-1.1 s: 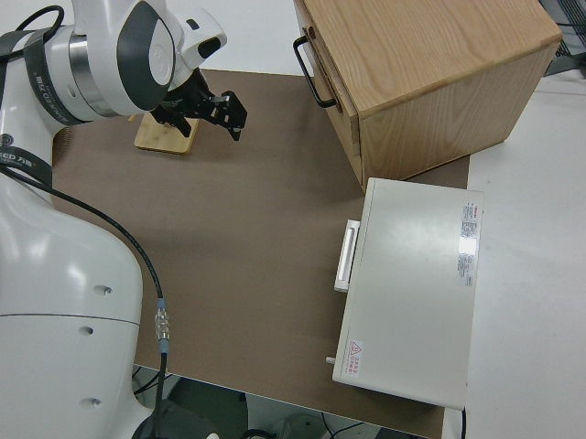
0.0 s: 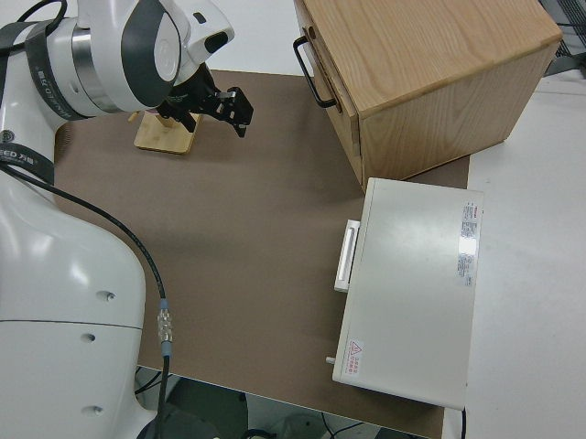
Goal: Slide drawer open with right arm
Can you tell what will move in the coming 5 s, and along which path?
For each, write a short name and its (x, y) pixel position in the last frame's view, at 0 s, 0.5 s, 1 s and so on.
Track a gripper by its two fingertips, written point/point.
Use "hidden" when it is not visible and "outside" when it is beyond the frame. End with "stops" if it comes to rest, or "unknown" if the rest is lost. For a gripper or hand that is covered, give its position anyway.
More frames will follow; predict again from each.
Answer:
black two-finger gripper: (242, 136)/(192, 131) (243, 136)/(194, 132) (240, 124)/(197, 129) (235, 109)/(202, 125) (233, 94)/(210, 120) (250, 77)/(243, 112) (275, 71)/(275, 107) (298, 67)/(302, 102) (304, 63)/(309, 97) (311, 69)/(315, 90) (319, 74)/(320, 82)

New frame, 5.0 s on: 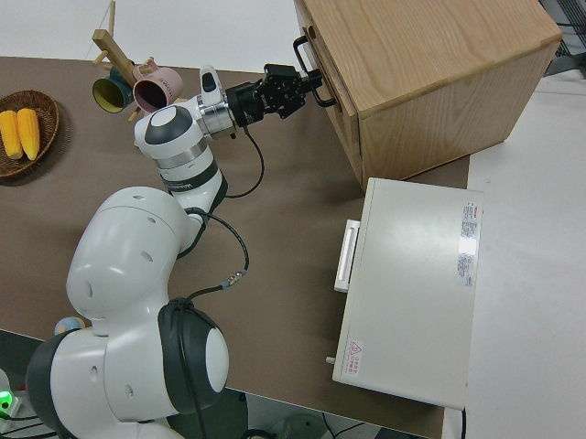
wooden drawer with black handle: (396, 54) (381, 59) (354, 70) (322, 83) (303, 91) (285, 99) (274, 104) stops
black two-finger gripper: (319, 74)/(320, 82) (305, 79)/(307, 87) (277, 89)/(280, 98) (244, 102)/(247, 110) (221, 106)/(226, 119) (199, 109)/(206, 127) (179, 116)/(185, 135) (164, 126)/(164, 144) (150, 137)/(144, 153) (145, 140)/(130, 152) (162, 134)/(134, 137)

